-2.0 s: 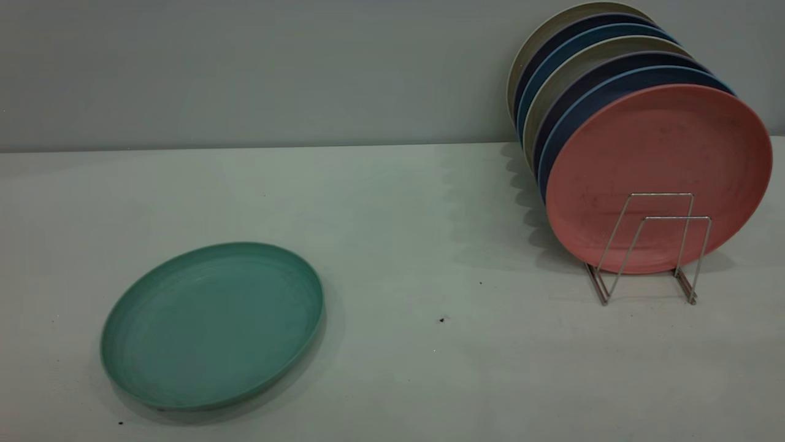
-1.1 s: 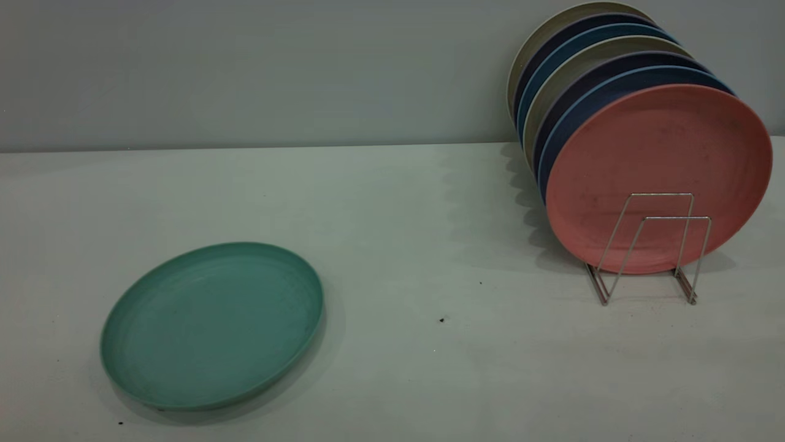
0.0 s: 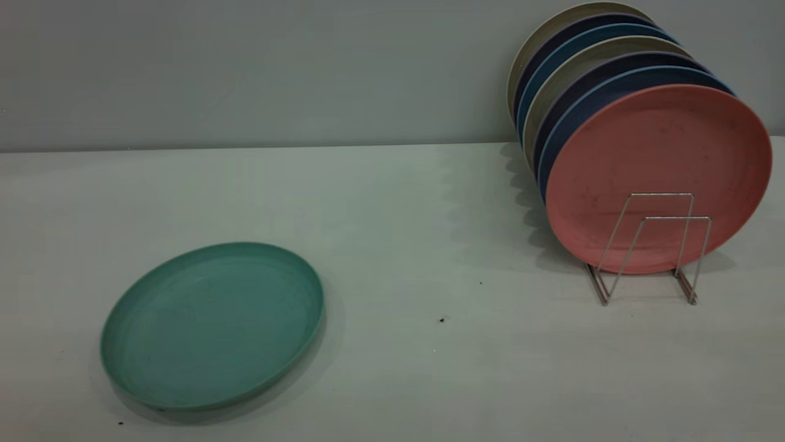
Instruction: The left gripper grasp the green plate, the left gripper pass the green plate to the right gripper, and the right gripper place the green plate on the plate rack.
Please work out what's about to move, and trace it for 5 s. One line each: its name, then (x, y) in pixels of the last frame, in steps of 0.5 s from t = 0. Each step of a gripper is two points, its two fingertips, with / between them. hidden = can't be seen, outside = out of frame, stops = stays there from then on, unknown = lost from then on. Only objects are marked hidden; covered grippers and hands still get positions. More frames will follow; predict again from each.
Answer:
green plate: (212, 325) (212, 325) (212, 325) (212, 325) (212, 325) (214, 325) (225, 328) (257, 318) (313, 287) (367, 256) (383, 248)
robot's left gripper: outside outside outside/(45, 155) (42, 242)/(100, 234) (91, 315)/(140, 305) (114, 337)/(160, 326) (134, 333)/(141, 332) (154, 321)/(154, 321) (233, 263)/(234, 263) (278, 256)/(279, 256) (306, 249)/(307, 248)
robot's right gripper: outside outside (709, 101)/(747, 103) (456, 211)/(492, 210) (440, 239)/(476, 238) (443, 230)/(481, 232) (446, 254)/(483, 258) (482, 228)/(514, 245) (472, 189)/(502, 207) (473, 209)/(503, 229) (471, 225)/(489, 238)

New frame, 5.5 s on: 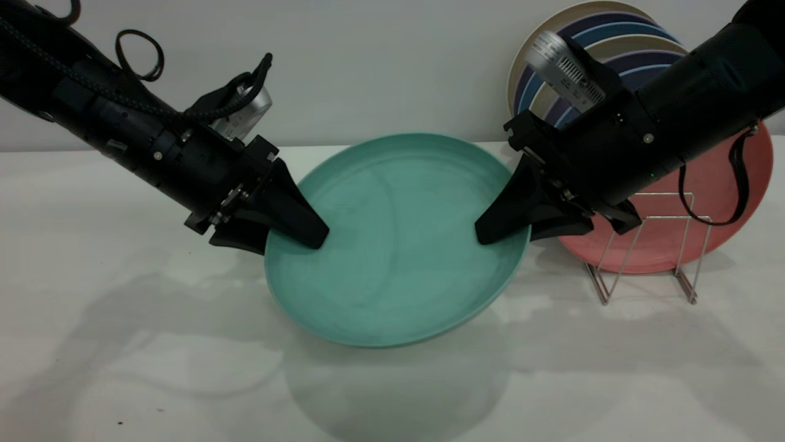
green plate: (397, 239) (428, 233) (519, 151) (634, 95) (677, 99) (676, 146) (675, 185) (672, 200) stops
robot's left gripper: (300, 255)/(324, 239) (272, 205)/(301, 190) (227, 202)/(255, 196) (226, 202)/(255, 197) (230, 200)/(258, 194) (230, 200)/(259, 193) (230, 200)/(259, 193) (230, 201)/(259, 192) (215, 135)/(246, 113) outside outside
robot's right gripper: (483, 234)/(487, 237) (504, 235)/(508, 237) (578, 92)/(580, 90) (708, 16)/(709, 10) (741, 28)/(741, 22) (728, 79)/(728, 71) (718, 95)/(726, 61) outside outside outside outside

